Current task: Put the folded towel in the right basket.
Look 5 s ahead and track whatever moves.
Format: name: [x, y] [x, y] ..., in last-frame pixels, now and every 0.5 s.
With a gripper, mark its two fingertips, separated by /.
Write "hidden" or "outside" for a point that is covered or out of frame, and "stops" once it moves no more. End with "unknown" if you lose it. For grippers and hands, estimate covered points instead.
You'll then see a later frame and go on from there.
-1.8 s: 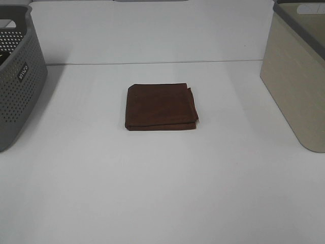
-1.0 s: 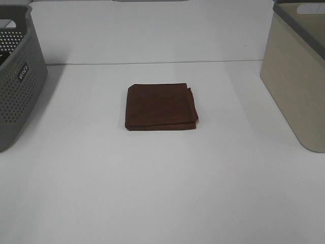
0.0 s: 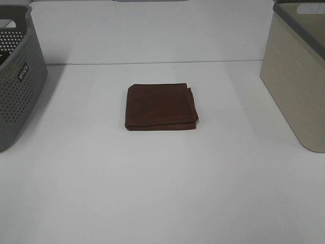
black robot gripper: outside outside outside outside outside outside outside [209, 45]/[238, 49] [181, 87]/[208, 94] [175, 104]/[200, 110] [173, 104]/[194, 106]

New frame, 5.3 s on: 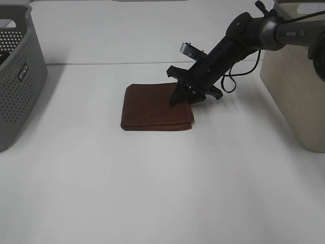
folded brown towel: [157, 107] [167, 91] [199, 40] [270, 5] hidden [322, 29] hidden hidden hidden hidden hidden
black robot gripper: [171, 106]/[188, 104] [175, 81]/[189, 78] [203, 25]/[214, 21] outside outside outside outside outside outside outside outside

